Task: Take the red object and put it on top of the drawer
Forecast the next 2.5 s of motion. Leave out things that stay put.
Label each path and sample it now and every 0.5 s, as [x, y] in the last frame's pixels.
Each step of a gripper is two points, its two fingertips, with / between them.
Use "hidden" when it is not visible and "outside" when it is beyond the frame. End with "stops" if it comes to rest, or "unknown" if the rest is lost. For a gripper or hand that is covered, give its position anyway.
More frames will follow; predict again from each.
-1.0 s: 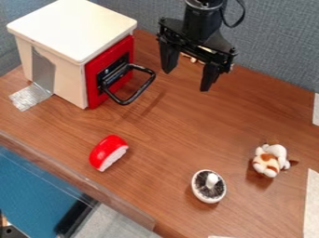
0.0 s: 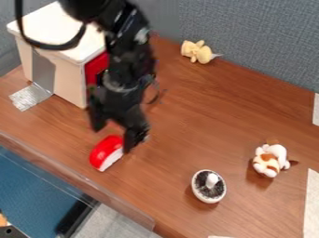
red and white toy sushi: [109, 153] [105, 145] [99, 97] [85, 15] [62, 12] [62, 21]
black robot gripper: [96, 130]/[126, 152] [88, 137]/[113, 156] [86, 93]/[108, 107] [73, 14]/[98, 24] [52, 11]/[74, 20] [47, 20]/[73, 29]

